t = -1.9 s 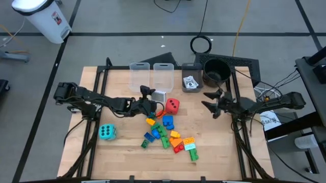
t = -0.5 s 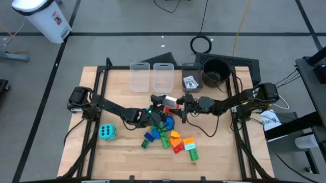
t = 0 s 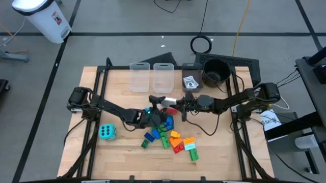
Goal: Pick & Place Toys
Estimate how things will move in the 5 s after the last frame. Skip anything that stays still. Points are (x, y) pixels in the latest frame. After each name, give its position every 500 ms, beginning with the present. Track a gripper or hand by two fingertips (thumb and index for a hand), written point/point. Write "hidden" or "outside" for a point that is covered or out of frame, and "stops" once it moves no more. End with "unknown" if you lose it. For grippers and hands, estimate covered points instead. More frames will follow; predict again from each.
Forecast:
small white box: (169, 102) (175, 91) (182, 83) (190, 76) (192, 74) stops
robot's left gripper: (166, 98)/(168, 108) (157, 104)/(158, 115) (141, 92)/(144, 102) (141, 92)/(144, 101) (141, 92)/(144, 102) (141, 92)/(144, 102) (141, 93)/(144, 103) stops
robot's right gripper: (170, 105)/(170, 104) (177, 94)/(177, 93) (190, 77)/(191, 76) (192, 76)/(193, 75) (188, 78)/(192, 72) (174, 95)/(177, 87) (167, 113)/(169, 101) (170, 113)/(171, 102) (173, 108)/(175, 100) (176, 108)/(177, 103) (173, 107)/(175, 102)

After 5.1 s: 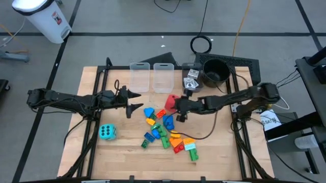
red foam die: (172, 103) (172, 105) (171, 106) (167, 108) (163, 110) (164, 109) (164, 110) (163, 111) (160, 112) (157, 111) (155, 111)
robot's left gripper: (142, 95)/(144, 104) (143, 102)/(144, 111) (144, 97)/(148, 108) (152, 104)/(152, 116) (152, 106)/(152, 117) (158, 106)/(158, 116) (159, 106)/(159, 115) (158, 105)/(159, 116) (158, 107)/(159, 120) (159, 113)/(158, 121) (157, 112)/(157, 119)
robot's right gripper: (173, 105)/(175, 101) (176, 104)/(178, 99) (176, 104)/(177, 99) (171, 110)/(172, 105) (168, 111)/(168, 106) (167, 110)/(167, 105) (166, 110)/(167, 105) (167, 111)/(167, 107) (165, 112)/(166, 108) (163, 116)/(163, 115) (164, 112)/(164, 111)

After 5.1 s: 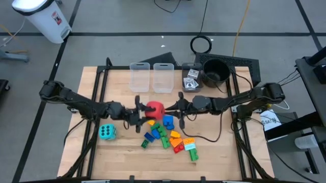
red foam die: (155, 111) (154, 88) (161, 75) (162, 73) (162, 71) (162, 71) (164, 71) stops
human hand: outside outside (142, 181)/(138, 177) (148, 175)/(145, 170) (148, 172)/(146, 163) (146, 173)/(146, 163) (146, 176)/(145, 166) (145, 180)/(144, 174) outside (144, 182)/(141, 179) (146, 181)/(143, 178)
robot's left gripper: (156, 109)/(156, 116) (156, 86)/(157, 93) (164, 73)/(164, 78) (166, 71)/(166, 76) (163, 64)/(164, 73) (163, 63)/(165, 73) (164, 63)/(166, 74) (161, 60)/(165, 70) (164, 69)/(165, 72) (162, 74)/(162, 74) (165, 76)/(165, 77)
robot's right gripper: (165, 113)/(165, 111) (173, 108)/(173, 106) stops

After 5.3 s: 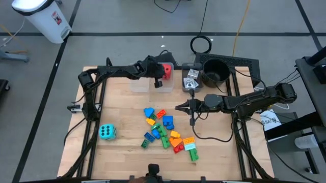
teal foam die: (107, 132) (107, 132) (107, 132) (107, 132) (107, 132) (107, 132) (107, 132) (107, 128) (106, 122) (111, 123) (119, 120)
robot's left gripper: (165, 74)/(165, 74) (166, 73)/(166, 73) (155, 74)/(155, 75) (113, 99)/(118, 107) (97, 121)/(103, 126) (99, 123)/(105, 128) (115, 127)/(115, 128) (105, 129)/(105, 129) (121, 127)/(121, 128) (109, 119)/(109, 119) (117, 127)/(118, 128)
robot's right gripper: (175, 107)/(175, 107) (175, 107)/(175, 107) (175, 108)/(175, 107) (175, 109)/(175, 109) (176, 117)/(176, 117) stops

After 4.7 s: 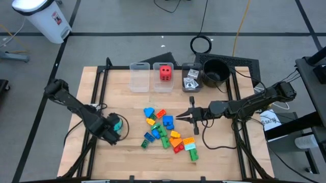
teal foam die: (114, 125) (123, 117) (117, 120) (114, 122) hidden hidden (114, 118) (118, 116) (120, 116) (116, 115) (117, 114)
robot's left gripper: (108, 126)/(108, 126) (124, 119)/(125, 120) (126, 115)/(129, 123) (123, 119)/(126, 130) (123, 119)/(126, 130) (102, 117)/(105, 127) (112, 115)/(111, 126) (120, 116)/(120, 126) (122, 115)/(123, 125) (116, 114)/(114, 124) (115, 114)/(114, 121)
robot's right gripper: (176, 117)/(176, 117) (176, 118)/(176, 118) (176, 118)/(176, 118) (177, 120)/(176, 119) (189, 152)/(179, 136) (184, 147)/(178, 133) stops

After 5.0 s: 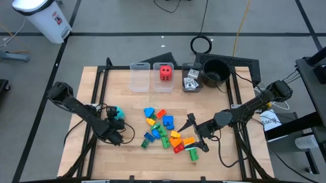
teal foam die: (117, 114) (117, 114) (128, 114) (142, 118) (151, 122) (150, 124) (149, 122) (150, 119) (183, 122) (204, 126) (220, 131)
small dark green brick: (145, 144) (145, 144) (145, 144) (145, 144) (145, 144) (145, 144) (145, 144) (145, 144) (141, 147) stops
robot's left gripper: (115, 114)/(114, 121) (116, 114)/(116, 120) (124, 113)/(126, 119) (139, 116)/(140, 121) (146, 121)/(146, 125) (151, 124)/(151, 125) (150, 124)/(150, 124) (147, 117)/(147, 118) (150, 115)/(150, 115) (152, 111)/(152, 111) (156, 110)/(156, 110)
robot's right gripper: (184, 147)/(178, 133) (184, 147)/(178, 133) (181, 142)/(177, 127) (168, 122)/(170, 109) (160, 126)/(160, 112) (152, 128)/(152, 120) (152, 128)/(152, 120) (154, 128)/(155, 118) (155, 127)/(156, 121) (168, 117)/(170, 114) (190, 120)/(191, 114)

